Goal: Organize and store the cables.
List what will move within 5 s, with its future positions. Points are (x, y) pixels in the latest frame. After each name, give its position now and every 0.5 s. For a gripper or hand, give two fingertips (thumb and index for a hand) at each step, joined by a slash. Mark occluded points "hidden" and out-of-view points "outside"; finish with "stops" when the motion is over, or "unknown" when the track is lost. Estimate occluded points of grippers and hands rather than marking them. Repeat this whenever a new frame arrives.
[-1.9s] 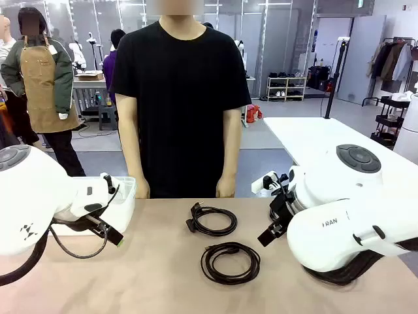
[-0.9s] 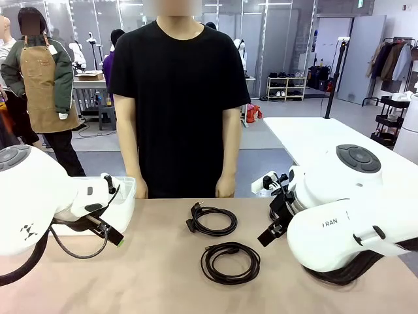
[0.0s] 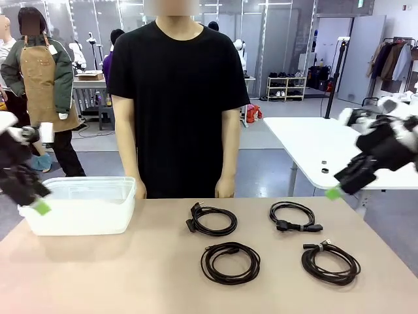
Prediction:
black coiled power cord: (212, 220) (212, 220) (212, 220) (212, 220) (211, 219) (205, 206) (198, 169) hidden hidden (274, 133) (285, 135)
hand on the left: (145, 198)/(142, 205) (145, 198)/(142, 205) (143, 198)/(139, 205) (140, 197)/(136, 205) (129, 198)/(125, 206) (123, 198)/(119, 206) (177, 160)/(178, 167) (229, 134)/(234, 139) (270, 148)/(274, 153) (310, 161)/(315, 167) (306, 152)/(308, 157)
hand on the right: (216, 197)/(221, 203) (216, 197)/(221, 203) (204, 195)/(212, 203) (192, 194)/(202, 203) (188, 208)/(198, 214) (181, 199)/(192, 203) (187, 155)/(194, 162) (212, 128)/(217, 135) outside outside (278, 127)/(287, 127)
robot's left gripper: (50, 214)/(51, 197) outside outside stops
robot's right gripper: (336, 180)/(328, 195) (409, 191)/(407, 210) outside outside outside outside outside (415, 191)/(417, 210) (349, 191)/(354, 208) (322, 201)/(327, 216) (318, 204)/(324, 219)

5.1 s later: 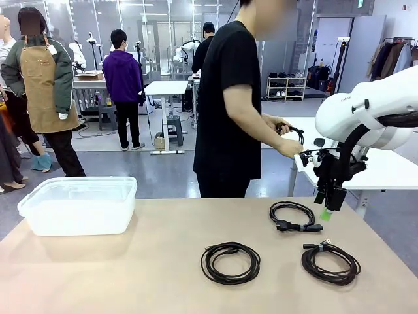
black coiled power cord: (287, 136) (274, 139) (209, 136) (175, 138) (176, 142) (183, 146) (188, 143) (182, 137) (177, 138) (173, 131) (174, 126)
black coiled power cord with grey strap: (295, 217) (295, 217) (295, 217) (295, 217) (295, 217) (295, 217) (297, 214) (290, 203) (261, 198) (223, 207) (198, 223)
grey velcro cable tie: hidden (265, 133) (202, 118) (171, 119) (174, 125) (182, 129) (190, 128) (187, 126) (184, 126) (180, 120) (179, 114)
hand on the left: (302, 148)/(304, 154) (262, 130)/(265, 134) (200, 116)/(202, 120) (169, 117)/(170, 121) (171, 122)/(172, 127) (179, 125)/(180, 130) (185, 125)/(185, 130) (182, 123)/(180, 129) (179, 123)/(176, 128) (175, 118)/(169, 123) (174, 111)/(168, 117)
hand on the right: (278, 127)/(287, 127) (265, 127)/(276, 127) (206, 123)/(212, 130) (174, 121)/(173, 131) (176, 123)/(174, 133) (184, 126)/(182, 135) (192, 126)/(189, 134) (189, 124)/(186, 132) (185, 125)/(184, 133) (181, 119)/(181, 125) (181, 112)/(180, 118)
robot's right gripper: (318, 204)/(324, 219) (319, 205)/(323, 220) (306, 213)/(308, 229) (305, 216)/(307, 230) (301, 221)/(302, 234) (299, 223)/(301, 231) (300, 225)/(300, 227) (295, 207)/(295, 209) (266, 199)/(266, 202) (222, 208)/(222, 211) (199, 232)/(199, 235)

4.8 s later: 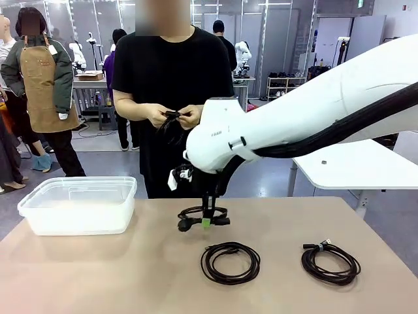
black coiled power cord: (173, 126) (174, 125) (179, 126) (187, 128) (187, 125) (187, 122) (185, 119) (184, 117) (183, 115) (184, 120) (185, 125)
black coiled power cord with grey strap: (203, 218) (191, 231) (183, 239) stops
grey velcro cable tie: (178, 114) (180, 114) (186, 115) (195, 118) (196, 116) (198, 113) (196, 111) (194, 109) (193, 107) (190, 109) (187, 112)
hand on the left: (173, 111)/(167, 118) (174, 111)/(171, 117) (179, 112)/(177, 118) (187, 115)/(185, 120) (187, 113)/(185, 118) (187, 111)/(185, 115) (187, 109)/(187, 115) (186, 108)/(189, 114) (185, 106)/(191, 114) (184, 108)/(187, 115) (182, 109)/(183, 117)
hand on the right: (180, 112)/(178, 118) (182, 111)/(182, 118) (188, 112)/(188, 118) (195, 115)/(197, 121) (197, 112)/(196, 119) (199, 110)/(196, 116) (198, 108)/(195, 114) (197, 106)/(195, 111) (197, 104)/(194, 109) (193, 104)/(192, 111) (190, 104)/(191, 113)
robot's left gripper: outside outside outside outside outside outside (50, 205)/(57, 181) (119, 222)/(121, 194) (145, 226)/(146, 198) (146, 227)/(147, 199) (143, 242)/(145, 213)
robot's right gripper: (205, 222)/(205, 226) (191, 244)/(191, 247) (185, 245)/(184, 252) (183, 238)/(181, 249) (190, 227)/(187, 242) (221, 205)/(218, 219) (278, 197)/(279, 213) (347, 200)/(346, 218) (377, 219)/(379, 240) (378, 224)/(382, 245) (378, 223)/(382, 245)

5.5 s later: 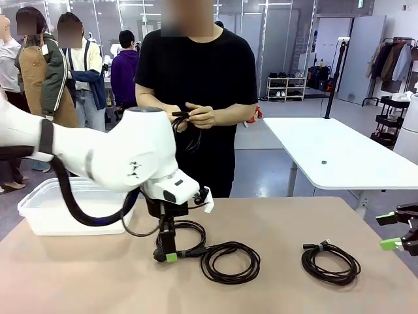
black coiled power cord: (186, 130) (193, 138) (216, 141) (229, 151) (242, 156) (252, 162) (260, 195) (269, 218) (270, 223) stops
black coiled power cord with grey strap: (181, 241) (181, 241) (181, 241) (181, 241) (181, 241) (180, 242) (175, 230) (168, 221) (165, 220) (142, 211) (104, 196)
grey velcro cable tie: (185, 114) (196, 124) (224, 133) (239, 152) (252, 159) (259, 164) (267, 199) (275, 227) (276, 234) stops
hand on the left: (180, 111)/(180, 118) (193, 120)/(189, 124) (207, 133)/(210, 148) (218, 142)/(216, 153) (233, 142)/(230, 152) (242, 151)/(240, 161) (229, 171)/(226, 178) (204, 181)/(200, 189) (186, 186)/(181, 194) (180, 190)/(174, 198) (176, 194)/(170, 202)
hand on the right: (186, 104)/(189, 115) (199, 120)/(199, 127) (227, 131)/(226, 139) (234, 144)/(239, 152) (246, 151)/(249, 160) (258, 158)/(259, 168) (267, 192)/(275, 197) (272, 211)/(288, 215) (257, 214)/(278, 227) (247, 205)/(263, 219) (244, 186)/(251, 195)
robot's left gripper: (171, 259)/(171, 235) (186, 262)/(185, 239) (184, 262)/(184, 239) (183, 266)/(183, 252) (185, 263)/(185, 255) (182, 257)/(182, 252) (180, 240)/(181, 236) (166, 228)/(167, 222) (164, 230)/(166, 225) (140, 202)/(142, 196) (81, 183)/(84, 178)

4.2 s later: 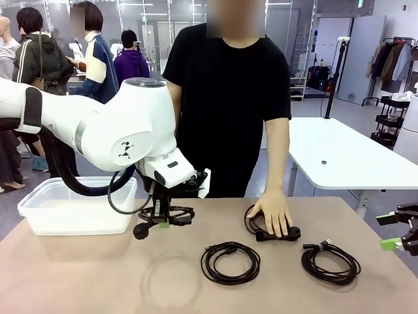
black coiled power cord with grey strap: (165, 220) (126, 205) (88, 190) (80, 188) (85, 196) (87, 209) stops
thin black coiled cable: (231, 263) (231, 263) (231, 263) (231, 263) (231, 263) (231, 263) (231, 263) (231, 263) (231, 263) (229, 259) (224, 250)
hand on the left: (182, 187)/(176, 195) (178, 191)/(172, 199) (174, 195)/(168, 204) (172, 197)/(167, 205) (179, 195)/(173, 202) (193, 192)/(188, 196) (203, 190)/(200, 195) (212, 193)/(209, 200) (221, 196)/(219, 204) (225, 205)/(225, 215) (223, 225)/(226, 235)
hand on the right: (248, 217)/(270, 234) (246, 197)/(258, 209) (243, 178)/(246, 185) (245, 171)/(246, 176) (254, 178)/(256, 184) (267, 191)/(270, 196) (270, 194)/(274, 199) (264, 194)/(269, 198) (259, 194)/(264, 197) (257, 192)/(260, 195) (259, 186)/(259, 192)
robot's left gripper: (164, 225)/(165, 219) (114, 189)/(116, 184) (69, 185)/(72, 180) (76, 197)/(79, 193) (74, 204)/(83, 189) (73, 200)/(83, 182) (73, 197)/(85, 177) (73, 198)/(85, 178) (73, 198)/(85, 178) (73, 198)/(85, 178) (49, 204)/(67, 183)
robot's right gripper: (379, 223)/(382, 245) (379, 223)/(382, 245) (379, 223)/(382, 245) (379, 223)/(382, 245) (379, 223)/(382, 245) (379, 223)/(382, 245) (379, 223)/(382, 245) (379, 223)/(382, 245) (379, 223)/(382, 245) (378, 223)/(382, 245) (364, 212)/(369, 234)

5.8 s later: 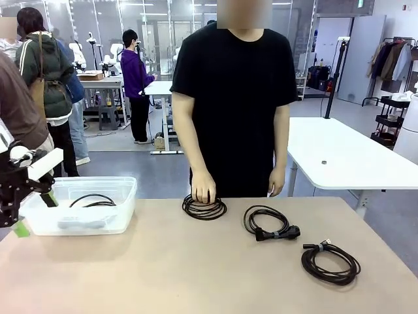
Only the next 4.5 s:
thin black coiled cable: (204, 206) (203, 182) (210, 141) (178, 141) (165, 142) (173, 139) (187, 135) (191, 139) (192, 130) (191, 124)
hand on the left: (210, 196)/(212, 203) (207, 174)/(206, 180) (204, 133)/(196, 142) (167, 138)/(169, 146) (158, 139)/(160, 147) (169, 136)/(169, 144) (182, 132)/(178, 141) (188, 137)/(185, 143) (187, 128)/(186, 133) (184, 121)/(183, 127)
hand on the right: (269, 192)/(271, 197) (256, 181)/(253, 186) (228, 148)/(209, 154) (190, 141)/(182, 149) (178, 142)/(173, 151) (183, 139)/(179, 147) (197, 132)/(189, 139) (198, 138)/(192, 145) (188, 125)/(187, 138) (186, 120)/(185, 129)
robot's left gripper: (26, 235)/(53, 208) (16, 245)/(46, 217) (16, 244)/(46, 216) (16, 244)/(46, 215) (3, 254)/(25, 226) (4, 228)/(12, 207) (5, 233)/(13, 213) stops
robot's right gripper: outside outside (404, 204)/(406, 229) (325, 190)/(330, 213) (297, 195)/(303, 214) (284, 204)/(289, 221) (280, 211)/(284, 228) (280, 211)/(284, 228) (276, 225)/(280, 242) (276, 226)/(280, 244)

